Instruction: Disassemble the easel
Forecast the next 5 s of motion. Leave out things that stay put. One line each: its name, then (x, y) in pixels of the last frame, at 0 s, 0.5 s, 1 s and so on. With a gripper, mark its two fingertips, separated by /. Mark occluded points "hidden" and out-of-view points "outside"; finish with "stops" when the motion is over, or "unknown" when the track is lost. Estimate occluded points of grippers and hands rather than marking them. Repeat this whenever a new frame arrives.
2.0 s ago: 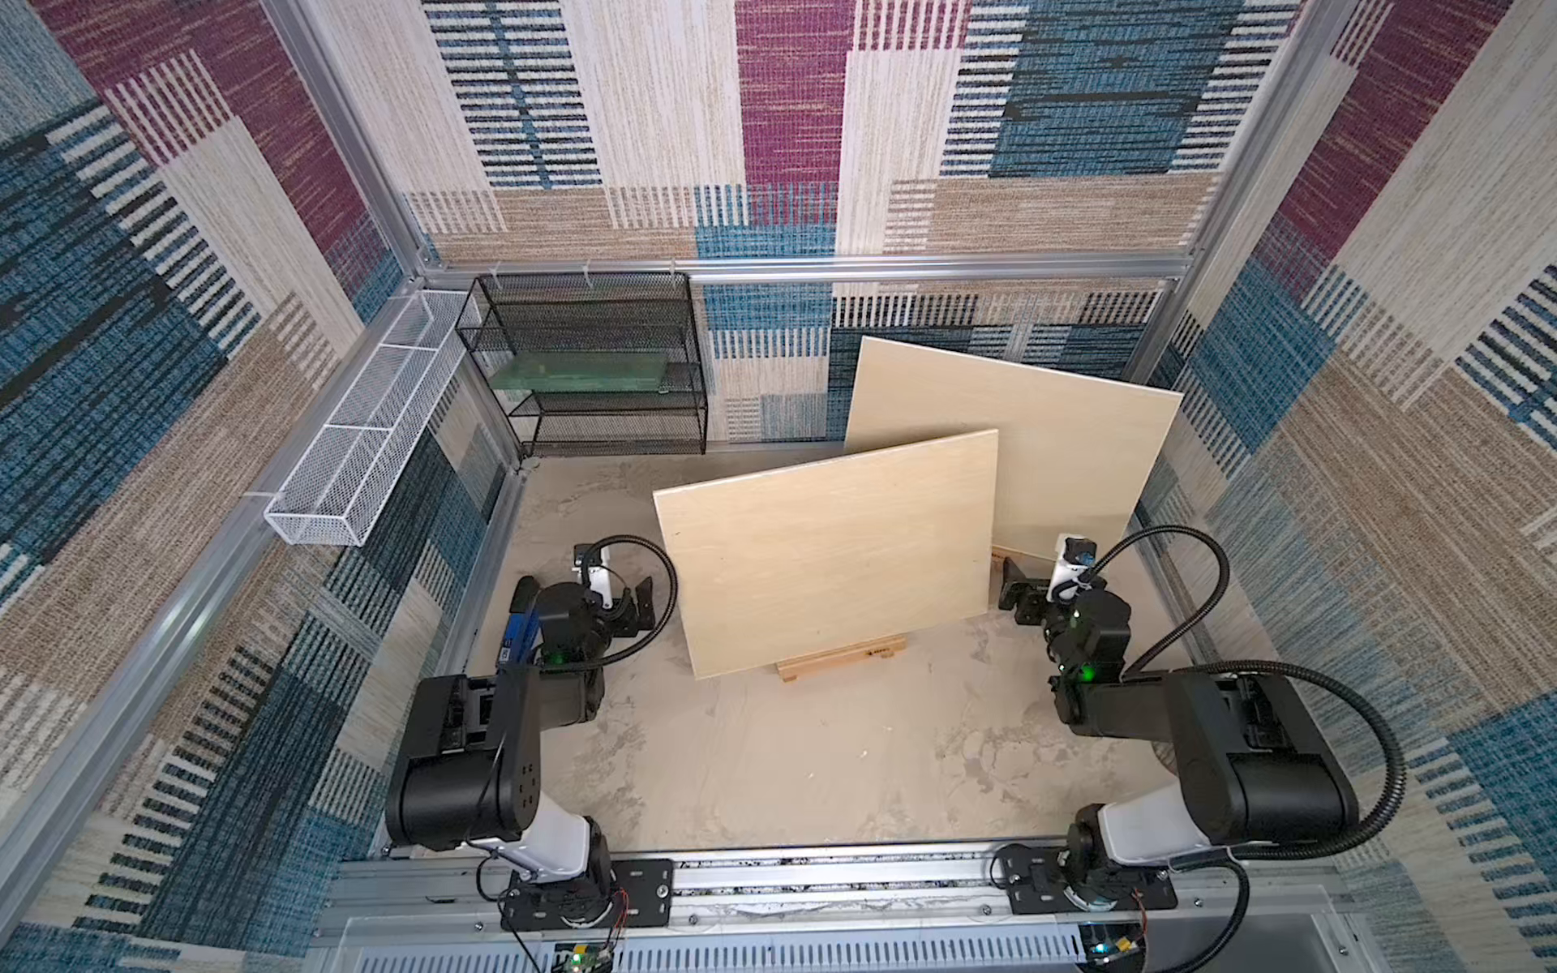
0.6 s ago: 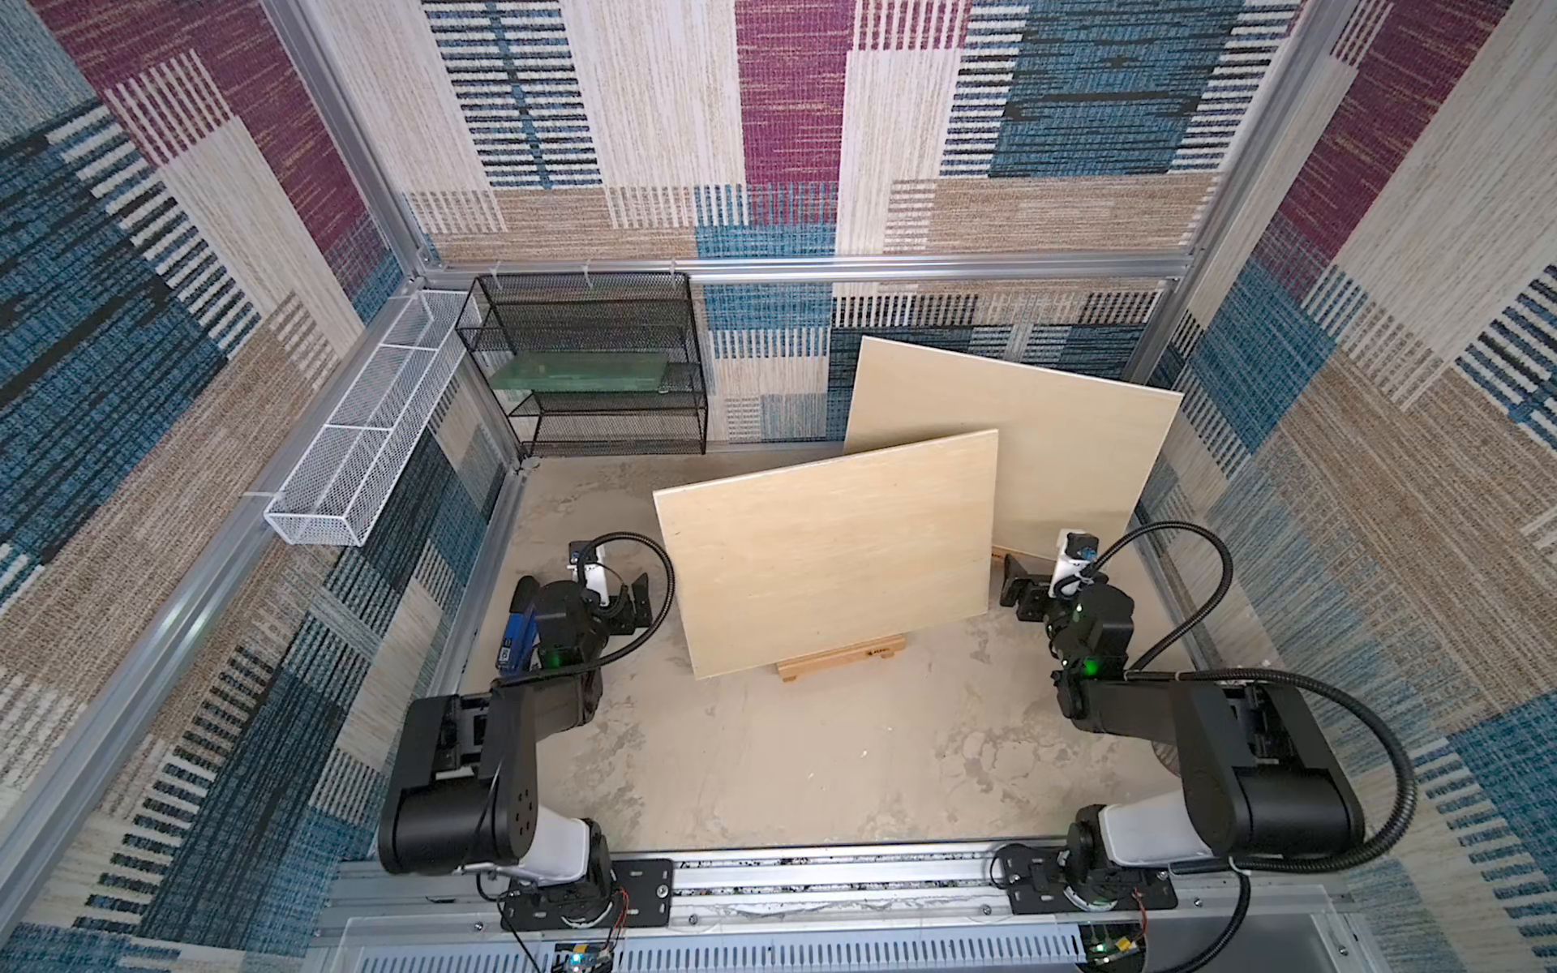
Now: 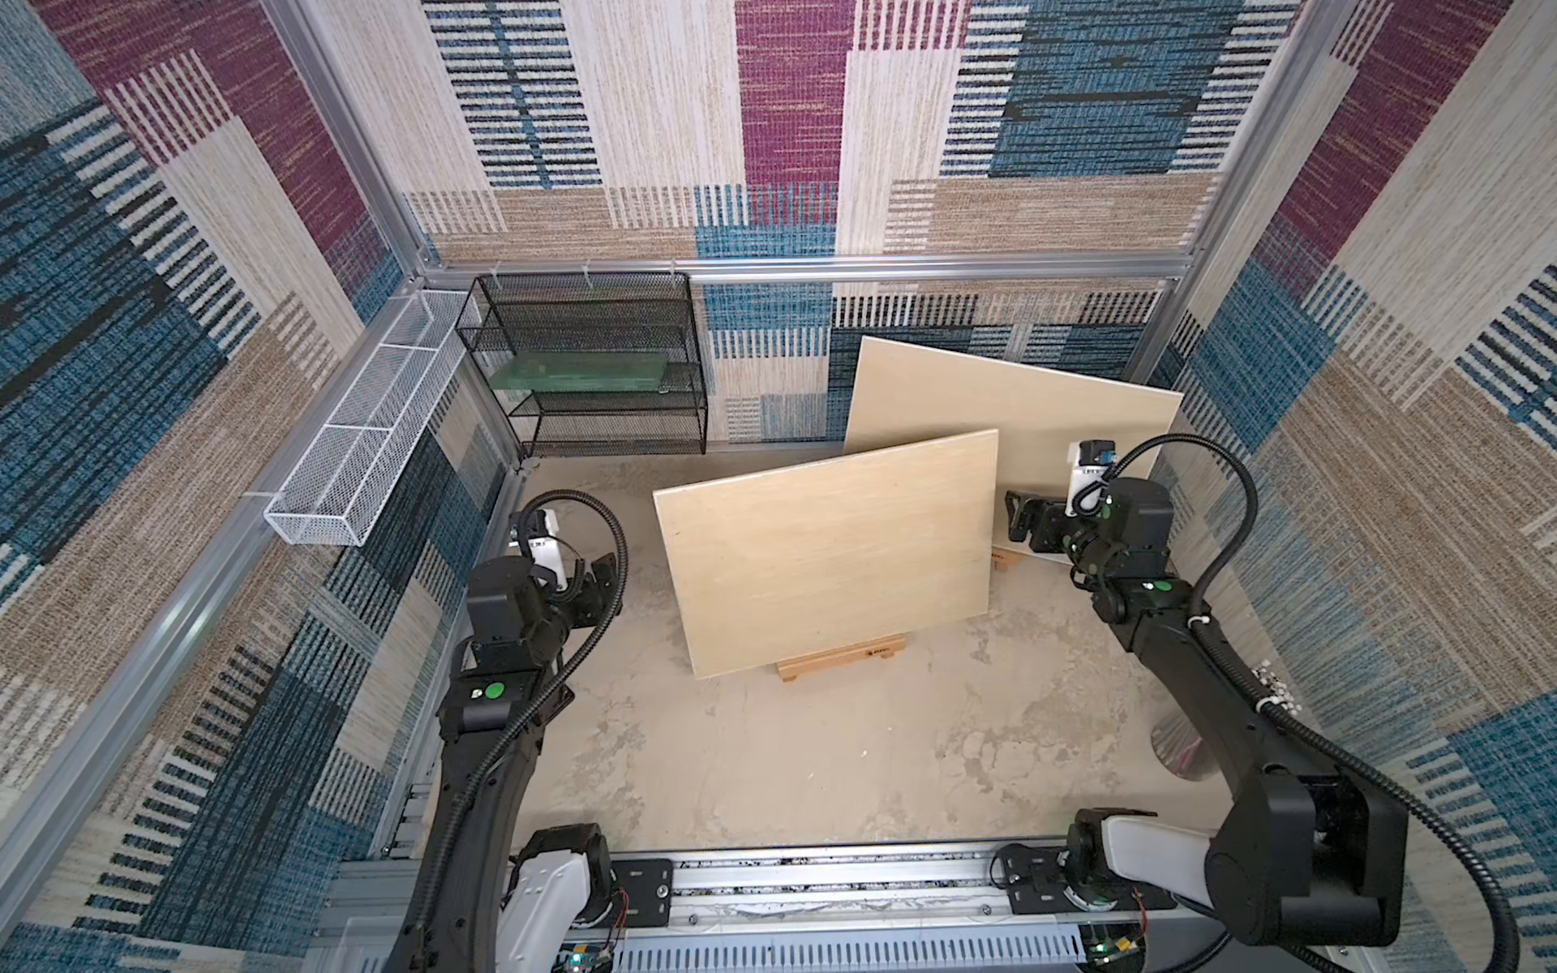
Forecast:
light plywood board: (834, 552) (834, 552) (834, 552) (834, 552) (834, 550) (830, 547) (817, 538) (808, 528) (807, 525) (808, 518) (808, 499)
small wooden easel: (830, 594) (830, 594) (830, 594) (830, 594) (827, 591) (820, 584) (810, 572) (802, 562) stops
robot's left gripper: (550, 567)/(612, 558) (623, 590)/(671, 591) (653, 585)/(691, 587) (662, 561)/(694, 565) (657, 559)/(689, 562) (670, 539)/(696, 543) (676, 532)/(695, 536) (661, 527)/(677, 530) (668, 519)/(678, 521) (666, 503)/(675, 506) (656, 485)/(667, 490)
robot's right gripper: (1010, 495)/(1069, 498) (971, 513)/(1017, 501) (965, 533)/(1001, 516) (978, 531)/(1003, 513) (958, 537)/(974, 520) (950, 550)/(963, 535) (928, 546)/(935, 535) (913, 531)/(918, 519) (919, 531)/(919, 521) (921, 530)/(920, 525) (924, 511)/(924, 506)

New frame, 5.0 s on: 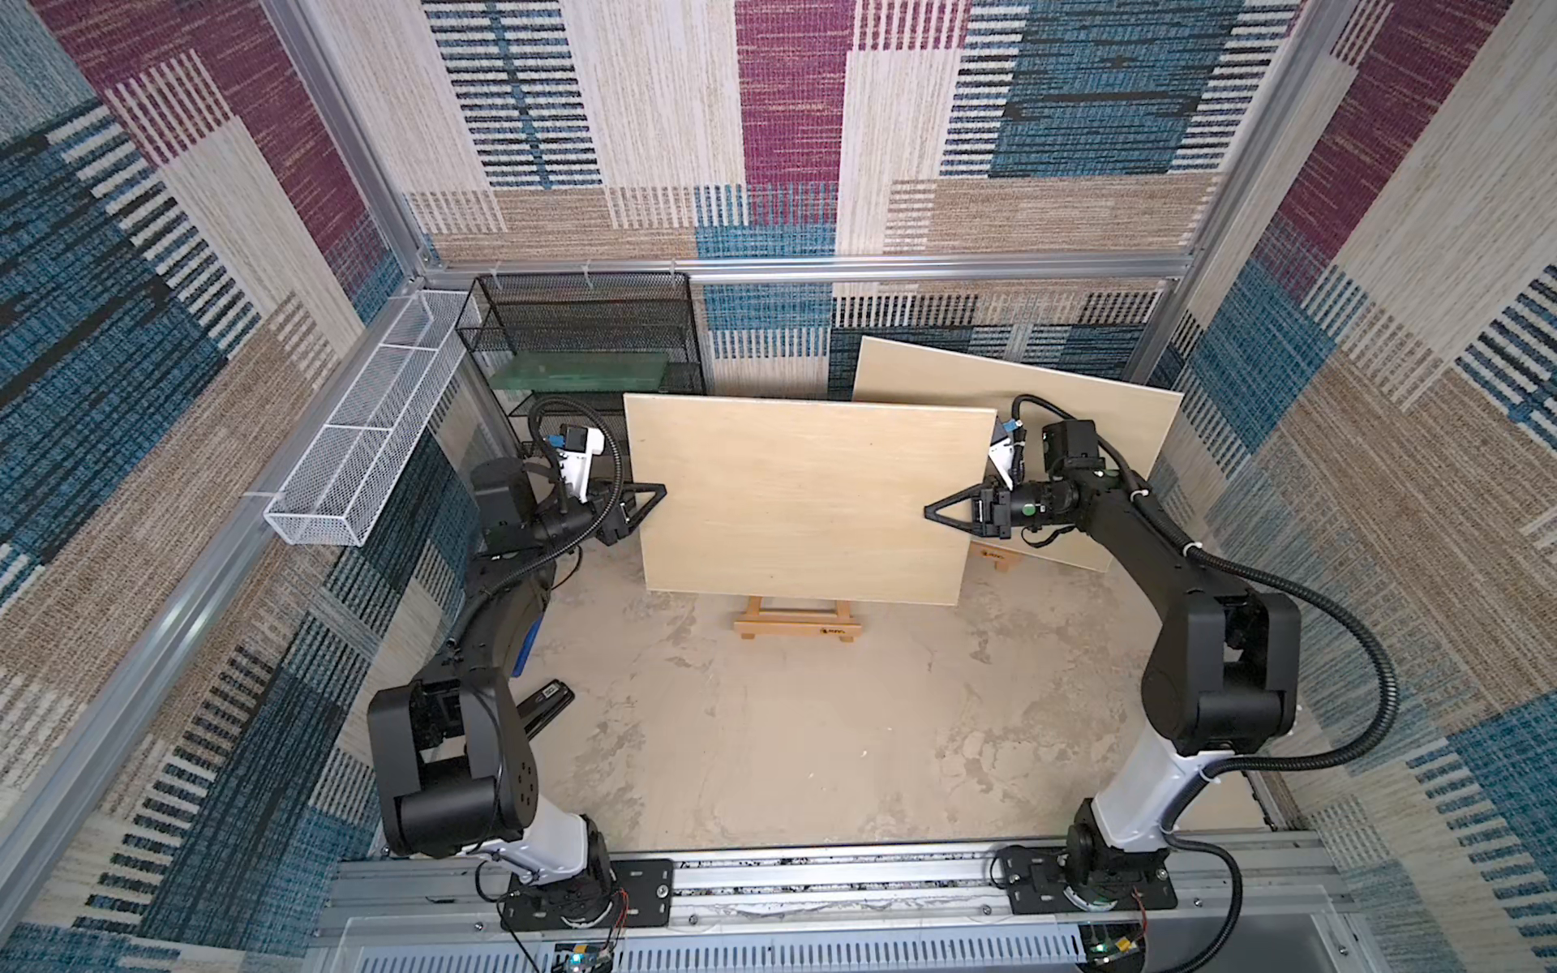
light plywood board: (808, 499) (813, 547) (816, 615) (821, 666) (827, 698) (823, 707) (818, 715) (817, 715) (817, 715) (819, 709) (837, 677)
small wooden easel: (800, 559) hidden (800, 559) (800, 559) (800, 559) (800, 559) (800, 559) (795, 557) (763, 542) (720, 531) (705, 521)
robot's left gripper: (656, 485)/(667, 490) (654, 535)/(666, 537) (654, 600)/(668, 597) (652, 663)/(670, 654) (694, 687)/(696, 686) (682, 606)/(717, 597) (721, 559)/(780, 565) (735, 532)/(774, 539) (705, 497)/(744, 506) (644, 492)/(684, 498) (625, 486)/(680, 492)
robot's right gripper: (924, 511)/(924, 506) (936, 547)/(936, 546) (935, 609)/(937, 614) (930, 647)/(934, 653) (933, 674)/(941, 685) (928, 689)/(936, 700) (926, 695)/(934, 706) (926, 695)/(934, 706) (923, 694)/(932, 705) (919, 689)/(928, 700) (945, 652)/(951, 666)

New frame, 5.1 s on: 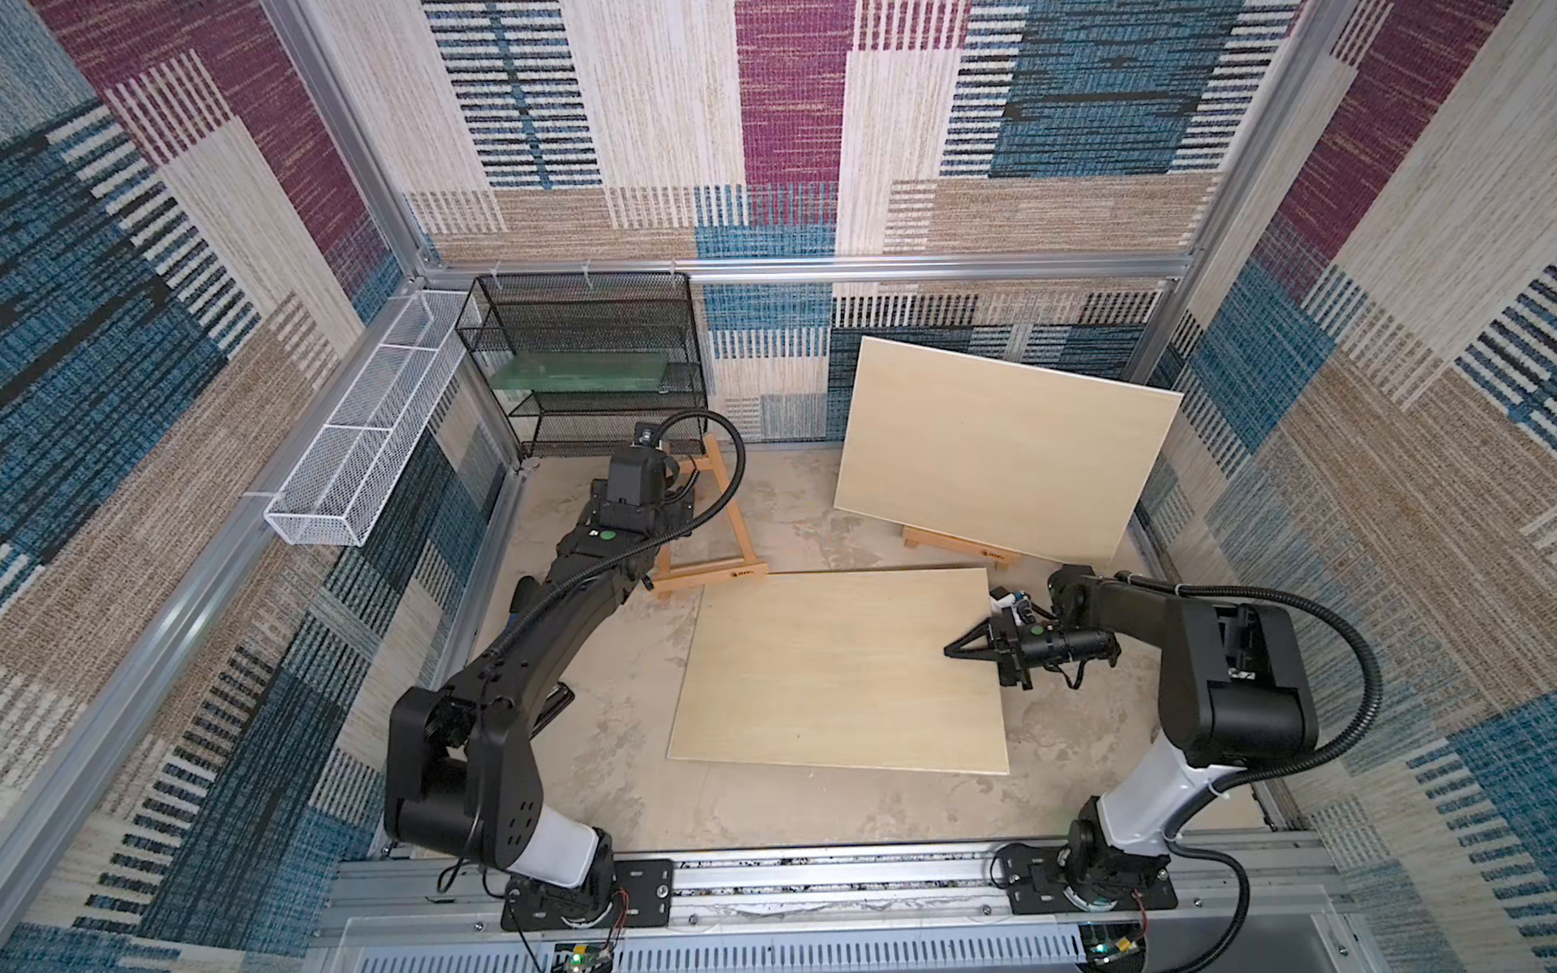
light plywood board: (842, 669) (842, 671) (837, 671) (841, 672) (856, 675) (890, 683) (943, 696) (974, 704) stops
robot's left gripper: (617, 490)/(676, 495) (624, 530)/(688, 531) (655, 614)/(713, 609) (673, 645)/(726, 641) (698, 650)/(737, 646) (739, 667)/(779, 664) (792, 677)/(832, 675) (824, 694)/(866, 694) (800, 633)/(857, 631) (646, 534)/(703, 527) (633, 526)/(676, 519)
robot's right gripper: (948, 653)/(954, 667) (956, 655)/(980, 685) (988, 626)/(1041, 648) (960, 565)/(1016, 580) (969, 553)/(1027, 568) (967, 563)/(1024, 578) (967, 572)/(1024, 587) (966, 575)/(1023, 589) (959, 579)/(1015, 592) (901, 575)/(951, 580) (859, 566)/(907, 566)

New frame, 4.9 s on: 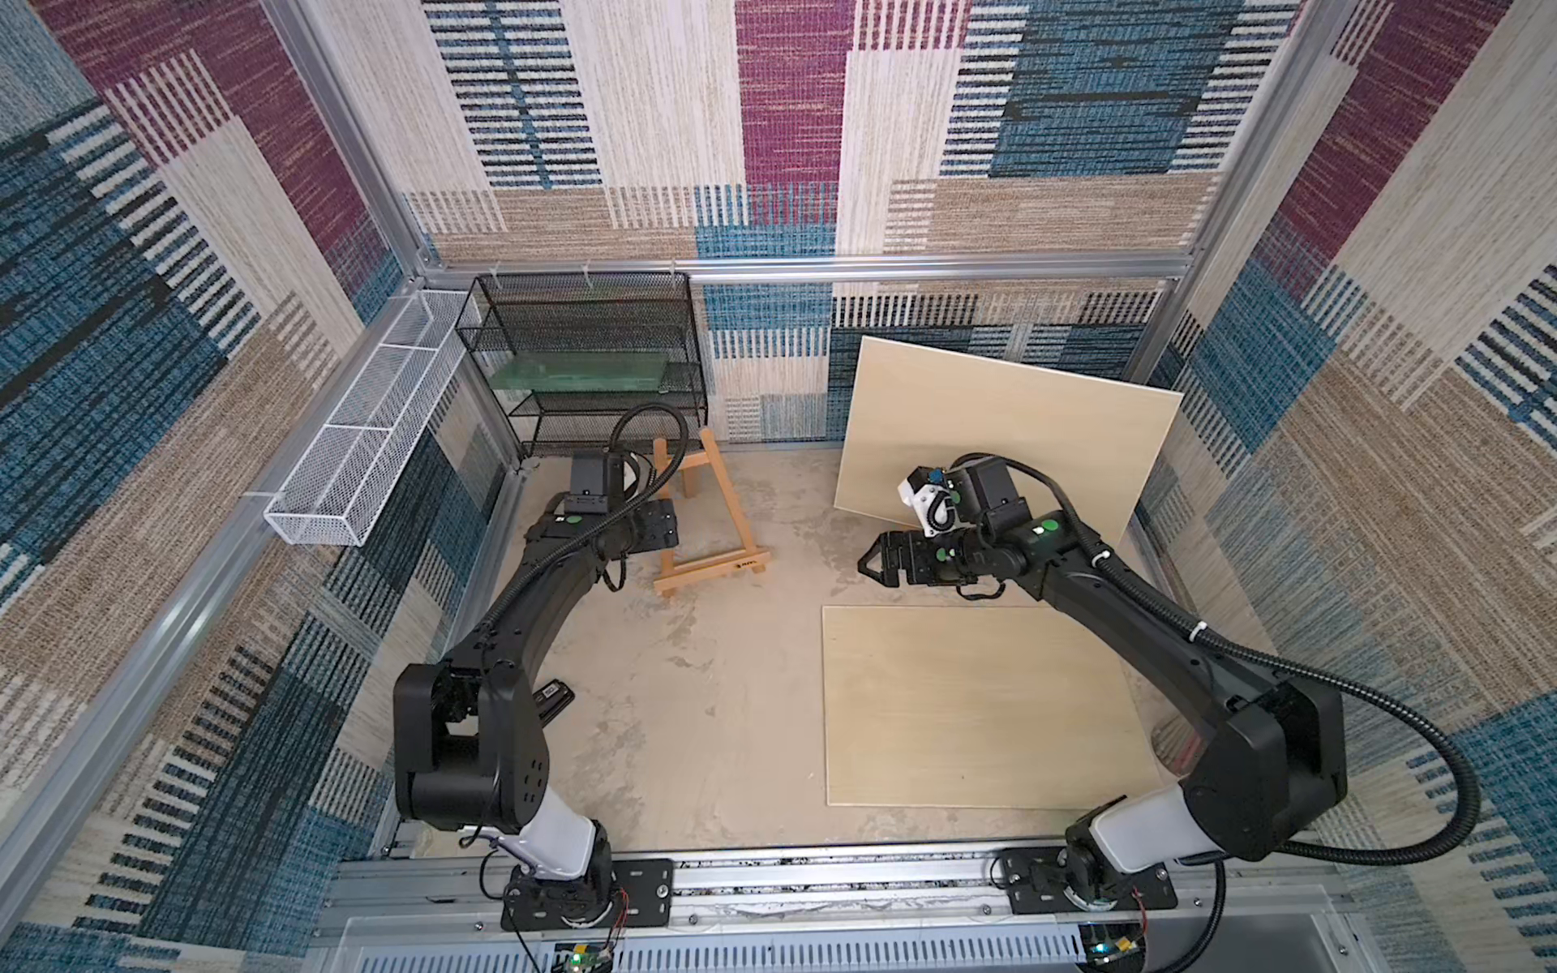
small wooden easel: (705, 513) (705, 513) (705, 513) (705, 519) (715, 544) (727, 567) (729, 572) (725, 576) (713, 596) (714, 665) (705, 689)
robot's left gripper: (626, 529)/(674, 521) (647, 524)/(685, 518) (663, 524)/(682, 521) (669, 522)/(683, 521) (676, 543)/(681, 544) (690, 550)/(699, 553) (691, 560)/(701, 563) (691, 553)/(701, 556) (671, 585)/(681, 587) (673, 666)/(684, 667) (664, 686)/(674, 687)
robot's right gripper: (862, 565)/(910, 566) (859, 565)/(906, 565) (857, 564)/(904, 563) (856, 564)/(904, 563) (831, 552)/(875, 550) (783, 510)/(821, 511) (740, 540)/(771, 539) (737, 586)/(765, 584) (813, 547)/(852, 553) (843, 553)/(884, 559) (850, 561)/(892, 566)

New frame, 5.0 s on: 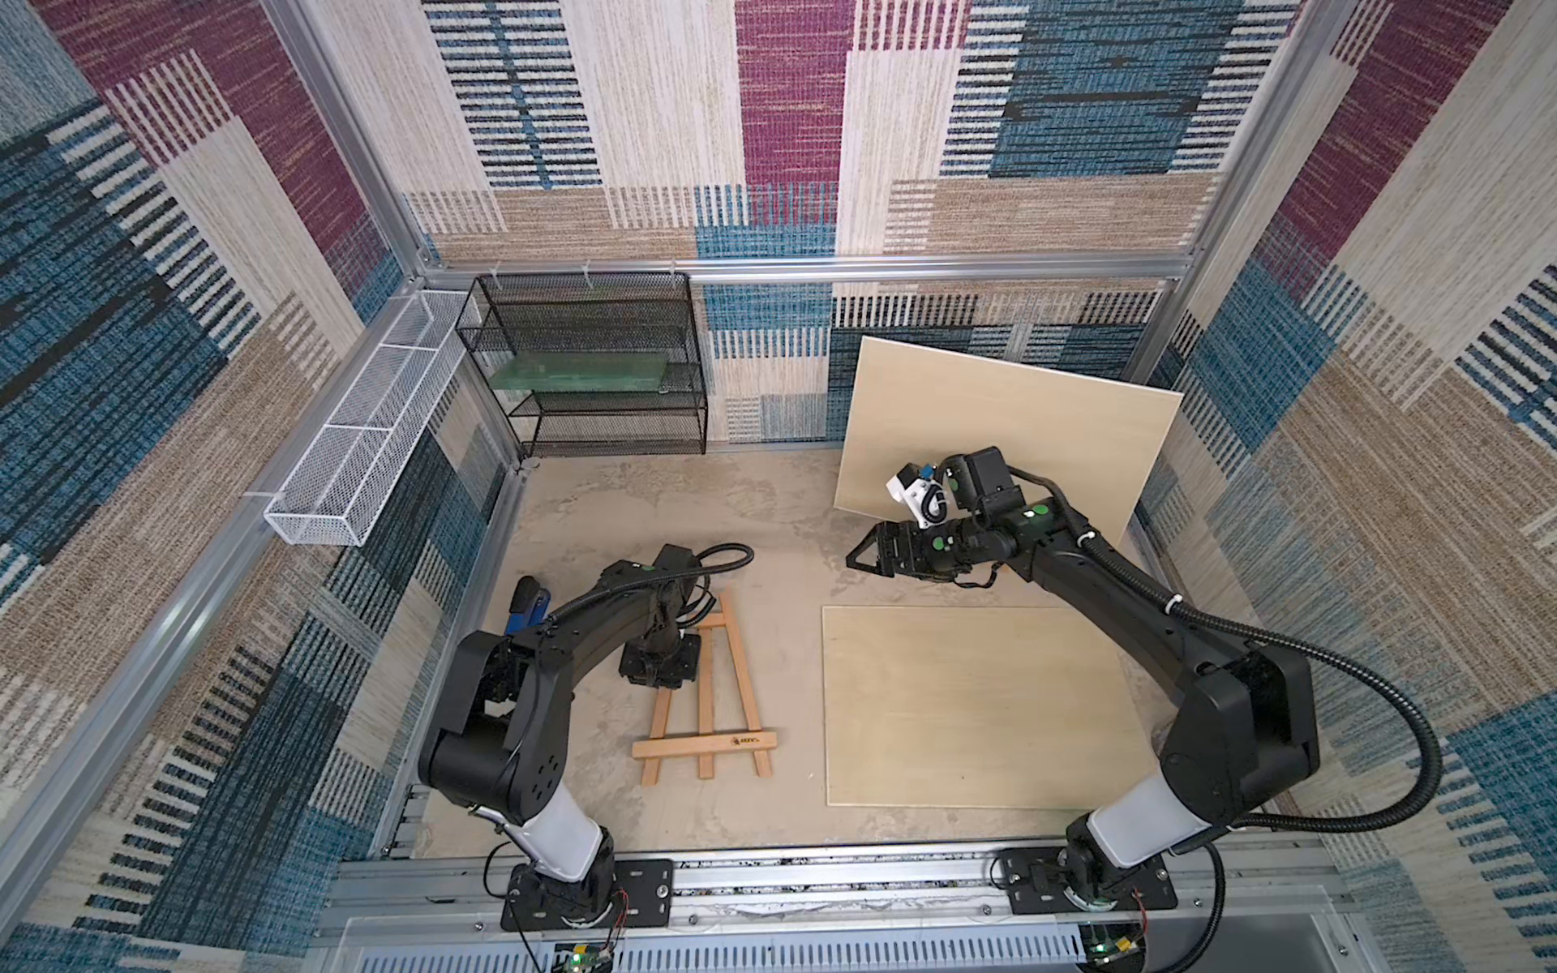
robot's left gripper: (664, 685)/(674, 686) (661, 691)/(676, 692) (643, 664)/(693, 666) (664, 600)/(720, 602) (707, 562)/(762, 568) (758, 514)/(810, 521) (791, 479)/(837, 486) (800, 454)/(841, 458) (814, 434)/(850, 435) (819, 434)/(851, 435) (827, 436)/(857, 437)
robot's right gripper: (849, 561)/(891, 566) (858, 569)/(901, 576) (865, 565)/(908, 573) (939, 529)/(985, 547) (1003, 530)/(1049, 556) (1065, 517)/(1110, 550) (1104, 504)/(1146, 538) (1113, 486)/(1152, 513) (1124, 480)/(1159, 505) (1101, 468)/(1132, 489) (1073, 470)/(1104, 488)

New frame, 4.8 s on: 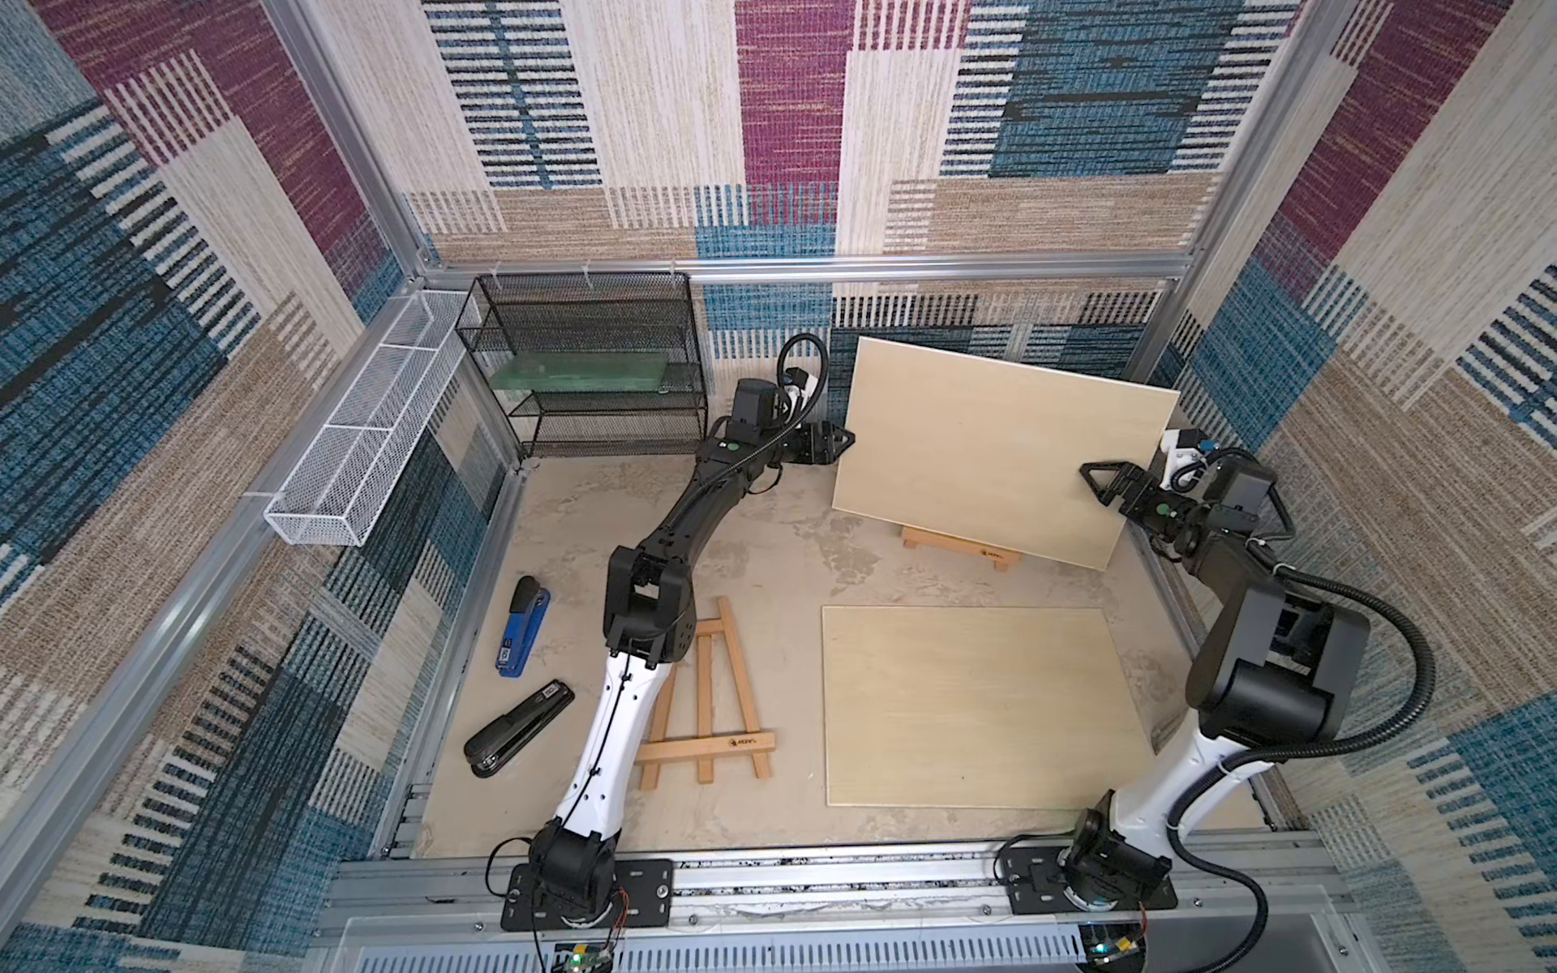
light plywood board: (995, 450) (980, 445) (978, 447) (970, 456) (964, 464) stops
small wooden easel: (971, 491) (961, 484) (961, 489) (953, 497) (949, 508) stops
robot's left gripper: (822, 435)/(854, 436) (841, 447)/(864, 448) (844, 462)/(862, 463) (838, 474)/(856, 474) (829, 477)/(848, 479) (828, 451)/(846, 454) (835, 456)/(845, 457) (837, 449)/(844, 451) (838, 444)/(843, 446) (836, 448)/(842, 452) (832, 459)/(839, 464)
robot's right gripper: (1084, 467)/(1115, 487) (1071, 473)/(1103, 491) (1068, 478)/(1099, 496) (1057, 483)/(1088, 499) (1056, 501)/(1084, 514) (1061, 492)/(1086, 499) (1065, 496)/(1080, 497) (1070, 495)/(1080, 494) (1076, 487)/(1086, 485) (1074, 490)/(1085, 487) (1068, 498)/(1083, 495)

